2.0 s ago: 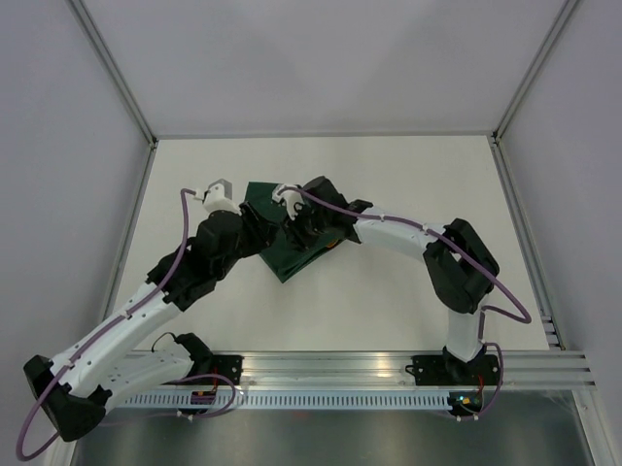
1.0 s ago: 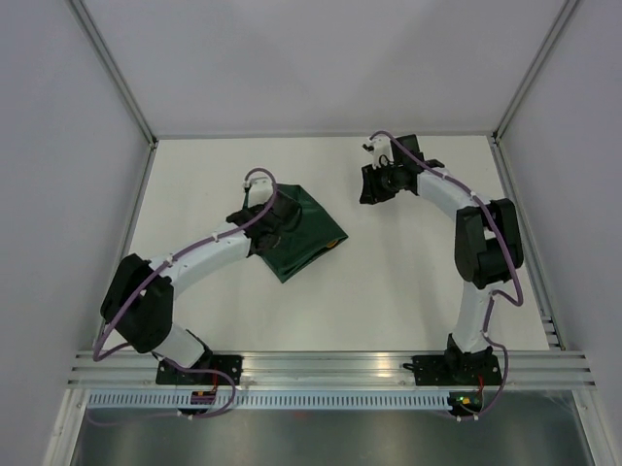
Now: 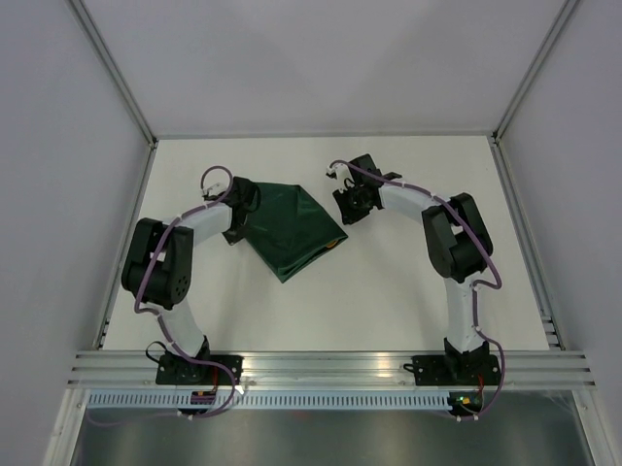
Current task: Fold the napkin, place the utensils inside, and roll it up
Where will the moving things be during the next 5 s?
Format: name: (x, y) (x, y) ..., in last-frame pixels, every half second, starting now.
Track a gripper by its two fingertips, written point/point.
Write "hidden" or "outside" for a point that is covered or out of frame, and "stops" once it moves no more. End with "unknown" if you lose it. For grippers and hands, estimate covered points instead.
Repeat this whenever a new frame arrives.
dark green napkin: (289, 227) (293, 228) (298, 229) (306, 229) stops
robot's left gripper: (237, 239)/(237, 239) (249, 226)/(249, 226) (260, 217)/(260, 217) (273, 212)/(273, 212) (250, 197)/(265, 193) (224, 174)/(241, 167) (226, 193)/(243, 186) (229, 196)/(246, 190) (230, 201)/(247, 196) (232, 209)/(249, 204) (237, 213)/(251, 210)
robot's right gripper: (344, 222)/(347, 220) (345, 237)/(347, 235) (340, 250)/(342, 247) (349, 258)/(352, 255) (344, 250)/(353, 236) (318, 261)/(321, 240) (310, 274)/(311, 251) (309, 277)/(310, 255) (309, 274)/(310, 255) (310, 271)/(310, 257) (309, 267)/(309, 263)

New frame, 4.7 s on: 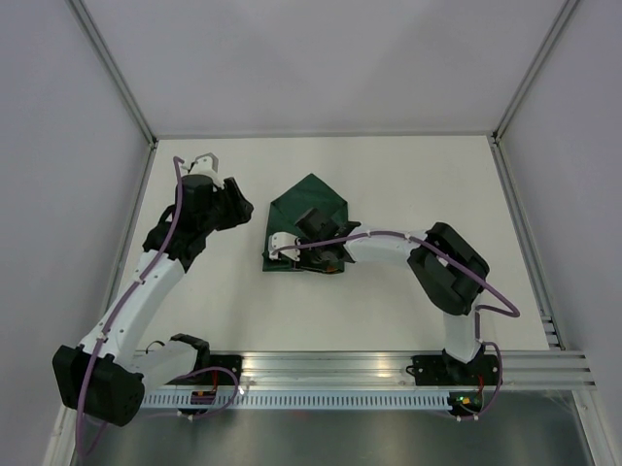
dark green napkin: (306, 229) (308, 229) (311, 230) (320, 233) (328, 238) (331, 242) stops
robot's left gripper: (234, 210)/(251, 206) (243, 220)/(253, 218) (268, 241)/(278, 242) (293, 260)/(312, 269) (315, 253)/(330, 272) (321, 264)/(329, 286) (327, 264)/(333, 286) (334, 275)/(335, 279) (339, 279)/(339, 279) stops
robot's right gripper: (309, 268)/(309, 259) (310, 266)/(310, 264) (318, 265)/(318, 264) (327, 272)/(327, 271) (333, 278)/(333, 277) (336, 282)/(336, 281) (336, 281)/(337, 281) (338, 281)/(338, 281) (342, 281)/(342, 279) (356, 262)/(357, 256) (379, 255)/(382, 245)

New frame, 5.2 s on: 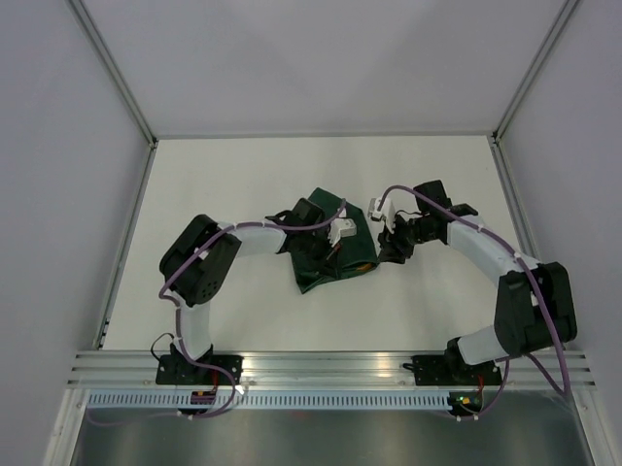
dark green napkin: (330, 244) (328, 248) (327, 251) (326, 251) (326, 251) (328, 252) (333, 252) (341, 252) stops
robot's left gripper: (340, 277)/(340, 277) (339, 286)/(339, 286) (338, 289)/(338, 289) (336, 290)/(336, 290) (333, 287)/(334, 288) (332, 253)/(333, 255) (303, 241)/(307, 243) (320, 258)/(327, 266) (337, 281)/(342, 295) (340, 275)/(345, 293) (343, 283)/(344, 288)
robot's right gripper: (377, 259)/(379, 247) (352, 282)/(352, 268) (342, 301)/(339, 285) (339, 294)/(337, 284) (337, 290)/(337, 287) (338, 288)/(338, 285) (340, 286)/(340, 284) (346, 289)/(345, 288) stops

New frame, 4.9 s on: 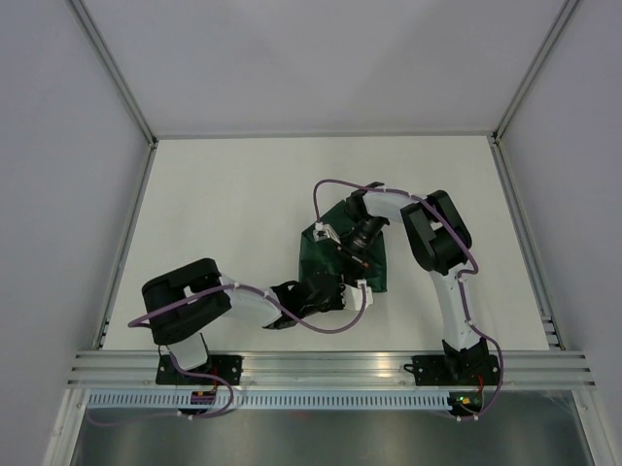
dark green napkin: (342, 252) (344, 251) (348, 252) (347, 253) (343, 256) (340, 257) (346, 254) (352, 251) (358, 251) (366, 257) (370, 260)
robot's left gripper: (343, 282)/(344, 288) (346, 287)/(346, 287) (350, 286)/(350, 287) (352, 285)/(352, 285) (352, 287)/(352, 288) (350, 289)/(351, 290) (345, 281)/(347, 282) (325, 248)/(328, 249) (338, 259)/(343, 266) (352, 280)/(356, 294) (363, 284)/(365, 297)
robot's right gripper: (346, 288)/(346, 287) (348, 288)/(348, 285) (363, 251)/(365, 244) (387, 258)/(392, 243) (363, 297)/(363, 277) (354, 292)/(353, 279) (354, 287)/(353, 285) (358, 281)/(357, 279) (363, 284)/(363, 283) (370, 291)/(370, 290) (371, 292)/(371, 292)

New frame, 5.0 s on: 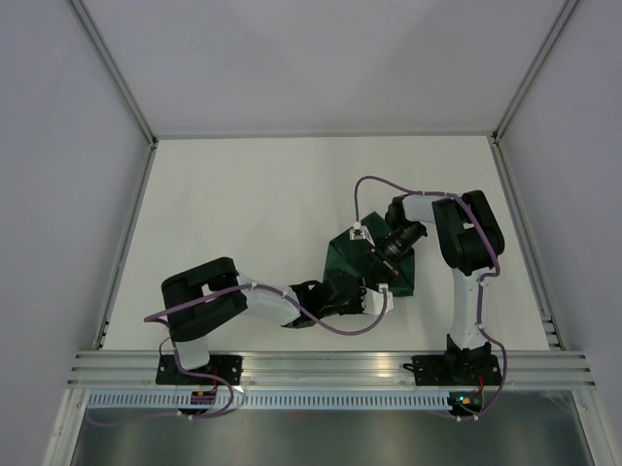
dark green napkin: (370, 260) (373, 260) (370, 260) (367, 265) (359, 269) (356, 271) (354, 270) (360, 266) (364, 264) stops
robot's left gripper: (363, 285)/(365, 297) (369, 290)/(369, 291) (371, 288)/(371, 289) (368, 292)/(368, 292) (363, 294)/(364, 294) (362, 297)/(363, 297) (355, 293)/(357, 294) (337, 257)/(340, 259) (331, 269)/(336, 274) (359, 281)/(365, 293) (365, 281)/(369, 299)
robot's right gripper: (371, 292)/(371, 292) (374, 292)/(374, 291) (380, 273)/(381, 265) (399, 259)/(404, 244) (378, 295)/(379, 274) (365, 300)/(364, 281) (363, 296)/(362, 290) (365, 295)/(365, 290) (366, 291)/(366, 287) stops

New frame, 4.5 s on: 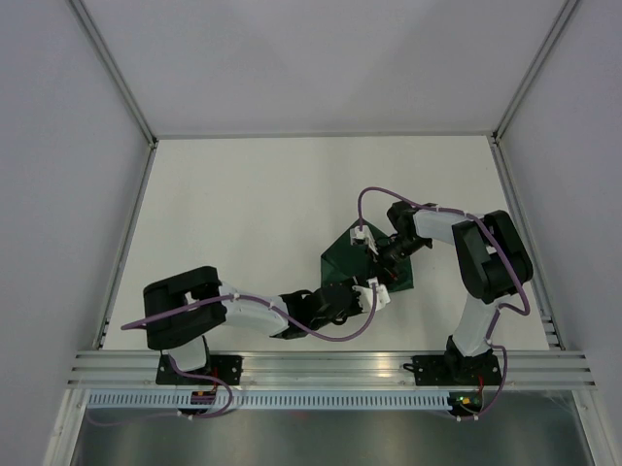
dark green napkin: (366, 263) (367, 263) (368, 263) (370, 262) (372, 261) (365, 266) (363, 271) (363, 271) (363, 268) (372, 268) (380, 272)
robot's left gripper: (361, 281)/(366, 294) (365, 280)/(369, 299) (366, 289)/(366, 289) (369, 287)/(369, 287) (374, 285)/(374, 285) (369, 291)/(369, 291) (366, 295)/(366, 295) (365, 295)/(366, 295) (356, 281)/(360, 282) (332, 262)/(338, 265) (356, 272)/(365, 290)
robot's right gripper: (368, 290)/(367, 287) (367, 290)/(367, 287) (368, 290)/(367, 287) (382, 277)/(382, 266) (414, 273)/(419, 257) (391, 285)/(394, 264) (375, 299)/(374, 277) (369, 298)/(369, 286) (367, 293)/(366, 288) (373, 290)/(372, 286) (376, 295)/(376, 292)

